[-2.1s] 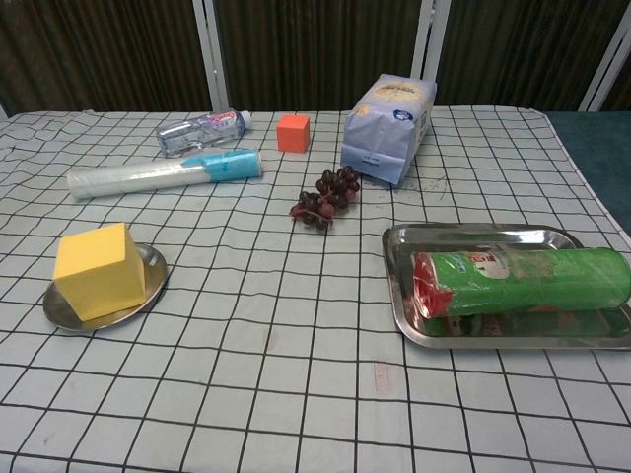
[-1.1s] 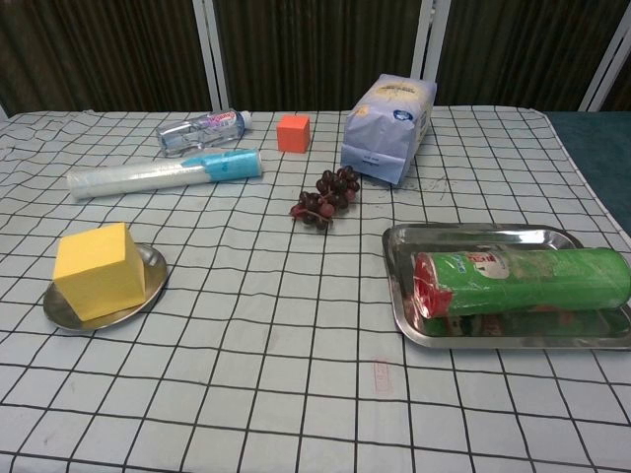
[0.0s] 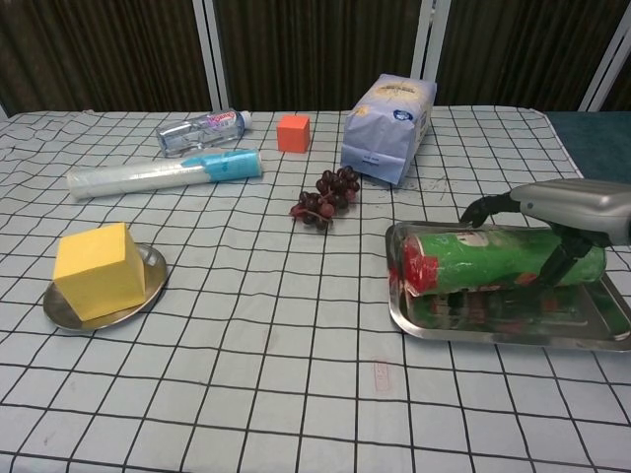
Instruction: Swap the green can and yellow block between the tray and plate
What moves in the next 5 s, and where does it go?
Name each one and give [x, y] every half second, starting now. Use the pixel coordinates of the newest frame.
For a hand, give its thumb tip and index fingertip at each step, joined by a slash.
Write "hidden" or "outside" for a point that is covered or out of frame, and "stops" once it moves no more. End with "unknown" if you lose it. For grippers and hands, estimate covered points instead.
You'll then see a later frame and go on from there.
green can: [504, 260] [487, 240] [384, 211] [284, 211] [259, 217] [254, 231] stops
left robot hand: outside outside outside outside outside outside outside outside [16, 295]/[69, 206] [74, 297]/[124, 217] [89, 294]/[134, 217]
right robot hand: [508, 296]/[461, 223] [457, 266]/[445, 206] [353, 237]/[349, 180] [259, 236]/[256, 181] [241, 236]/[231, 170] [253, 237]/[221, 141] [365, 209]/[321, 92] outside outside outside outside

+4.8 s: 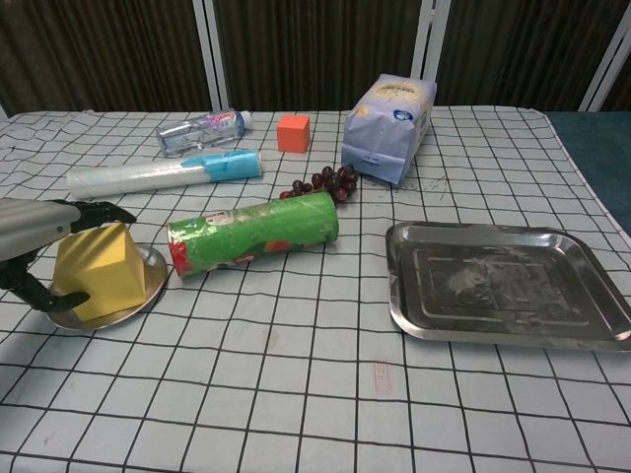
yellow block: [100, 271] [98, 265] [110, 259] [155, 295] [236, 323] [257, 332] stops
left robot hand: [88, 296]/[135, 220] [91, 293]/[132, 213] [104, 290]/[146, 202] [143, 334]/[199, 234] [225, 364]/[278, 262] [237, 362]/[296, 260] [162, 303]/[220, 207] [178, 260]/[228, 173] [237, 261]/[283, 183] [252, 264]/[298, 193] [249, 261]/[290, 190]

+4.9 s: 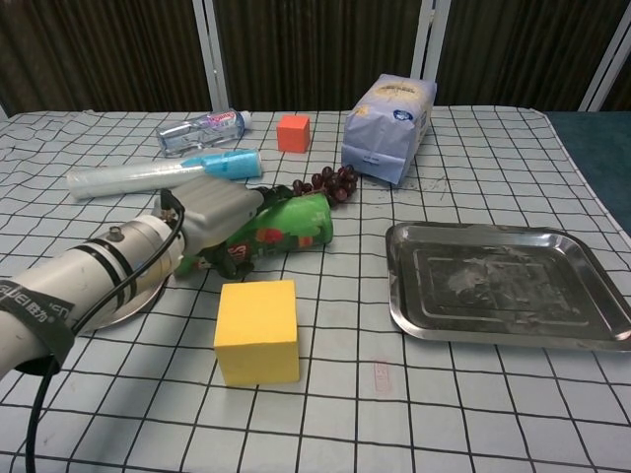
green can: [249, 235] [230, 215] [174, 219] [105, 246] [96, 255] [93, 259] stops
yellow block: [257, 332] [257, 332] [257, 332] [257, 332] [257, 332] [257, 332] [257, 332] [257, 332] [257, 332] [259, 328] [312, 283]
left robot hand: [251, 265]/[293, 194] [237, 244]/[277, 173] [189, 243]/[227, 172] [124, 268]/[162, 196] [109, 278]/[151, 207] [53, 252]/[99, 170] outside outside outside outside outside
right robot hand: outside outside outside outside outside outside outside [430, 320]/[356, 194] [347, 359]/[281, 236] [278, 374]/[236, 269] [313, 325]/[290, 235]

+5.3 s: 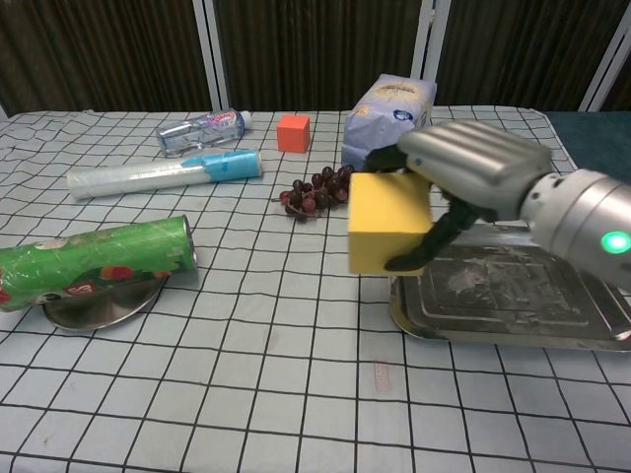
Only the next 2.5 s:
yellow block: [389, 224] [540, 233] [548, 257] [542, 264] stops
right robot hand: [386, 266]/[365, 174] [536, 272]/[500, 171] outside outside outside outside

